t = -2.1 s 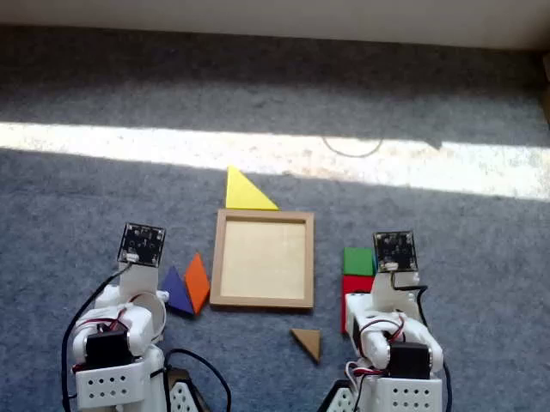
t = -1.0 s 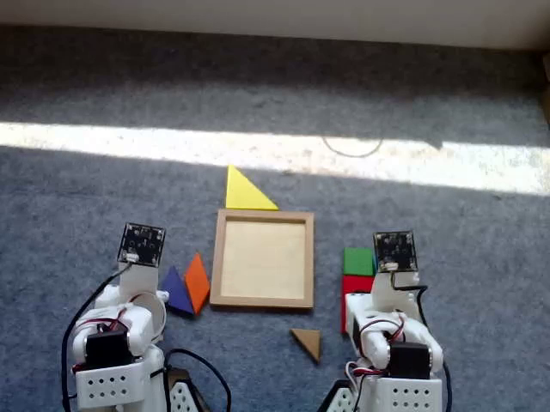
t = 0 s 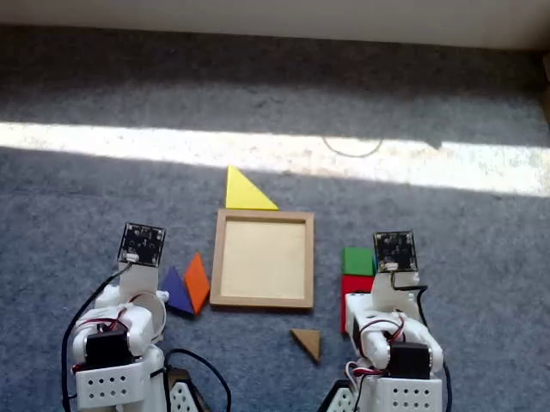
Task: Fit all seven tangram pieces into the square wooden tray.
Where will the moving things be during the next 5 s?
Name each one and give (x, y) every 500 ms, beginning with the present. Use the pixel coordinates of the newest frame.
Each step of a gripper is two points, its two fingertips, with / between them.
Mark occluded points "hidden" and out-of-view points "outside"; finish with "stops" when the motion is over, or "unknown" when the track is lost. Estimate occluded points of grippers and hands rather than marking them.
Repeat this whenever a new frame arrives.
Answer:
right gripper: (371, 293)/(380, 293) (384, 269)/(393, 270) (393, 255)/(402, 257) (352, 278)/(367, 284) (335, 295)/(364, 306) (334, 297)/(371, 304) (335, 296)/(376, 294) (341, 288)/(380, 277) (340, 276)/(382, 270) (335, 294)/(375, 303) (337, 285)/(372, 301)

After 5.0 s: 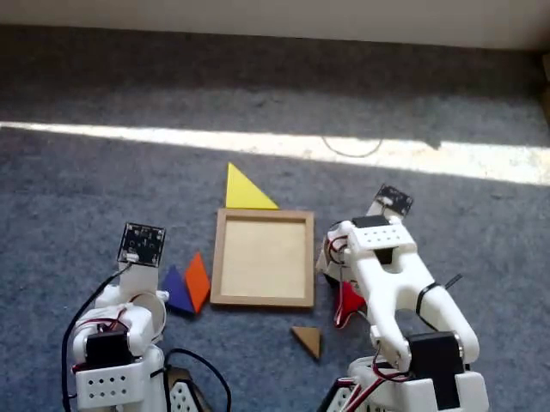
red large triangle: (358, 288) (363, 282) (375, 272) (378, 270) stops
right gripper: (337, 285)/(372, 301) (345, 281)/(382, 289) (360, 282)/(398, 280) (359, 278)/(397, 280) (355, 273)/(391, 282) (352, 265)/(387, 282) (354, 250)/(389, 269) (354, 246)/(389, 265) (354, 251)/(388, 270) (354, 256)/(388, 276) (354, 259)/(388, 277)

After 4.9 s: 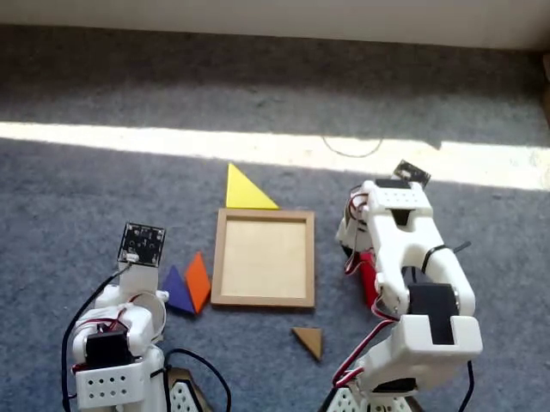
red large triangle: (379, 268) (376, 265) (377, 265) (377, 265) (379, 267) (380, 267) (381, 267) (383, 268) (384, 269) (386, 264) (319, 264)
right gripper: (354, 257)/(388, 278) (353, 264)/(390, 275) (359, 262)/(399, 268) (354, 256)/(390, 273) (356, 256)/(389, 279) (359, 253)/(390, 279) (359, 253)/(390, 279) (362, 255)/(392, 277) (364, 257)/(394, 276) (365, 251)/(394, 268) (302, 260)/(333, 260)

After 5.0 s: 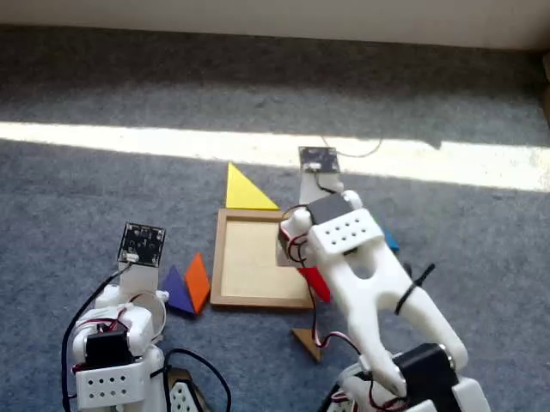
red large triangle: (319, 264) (306, 261) (294, 257) (294, 256) (295, 256) (295, 258) (295, 260) (296, 263) (297, 269) stops
yellow large triangle: (244, 193) (244, 193) (244, 193) (244, 193) (244, 193) hidden hidden (247, 195) (247, 193) (256, 210) (261, 226)
square wooden tray: (263, 258) (263, 258) (263, 258) (265, 258) (265, 258) (265, 258) (265, 258) (266, 260) (267, 267) stops
right gripper: (302, 260)/(333, 260) (287, 256)/(318, 255) (272, 252)/(303, 251) (269, 248)/(308, 245) (255, 223)/(297, 215) (247, 216)/(287, 206) (239, 210)/(277, 197) (233, 205)/(267, 193) (230, 202)/(259, 190) (235, 222)/(263, 205) (240, 242)/(265, 221)

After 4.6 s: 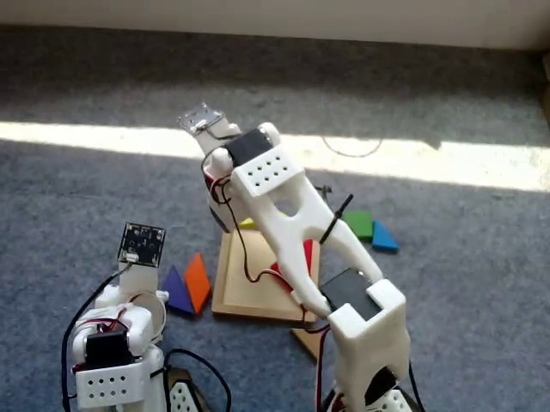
yellow large triangle: (258, 215) (262, 229) (266, 244) (265, 245) hidden (272, 240) stops
right gripper: (237, 227)/(264, 209) (241, 245)/(265, 224) (245, 264)/(266, 240) (245, 266)/(266, 243) (250, 270)/(271, 244) (269, 270)/(289, 246) (325, 235)/(353, 222) (338, 224)/(371, 215) (338, 220)/(376, 212) (339, 221)/(377, 214) (339, 228)/(373, 222)

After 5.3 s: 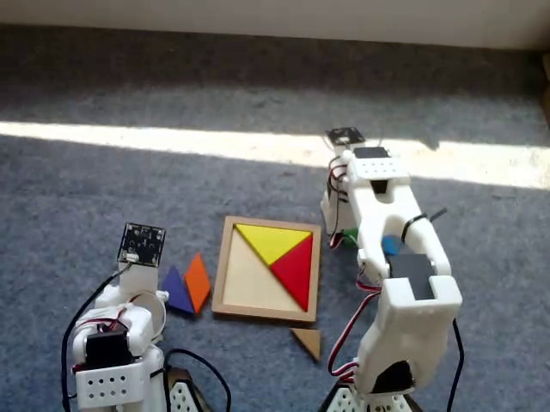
green square: (356, 231) (338, 232) (320, 233) hidden hidden hidden hidden (261, 280) stops
right gripper: (339, 232)/(371, 227) (322, 235)/(353, 227) (305, 239)/(335, 228) (269, 269)/(296, 255) (251, 293)/(276, 277) (250, 294)/(276, 277) (249, 292)/(275, 275) (250, 286)/(278, 268) (292, 259)/(323, 246) (343, 244)/(377, 236) (362, 245)/(396, 239)

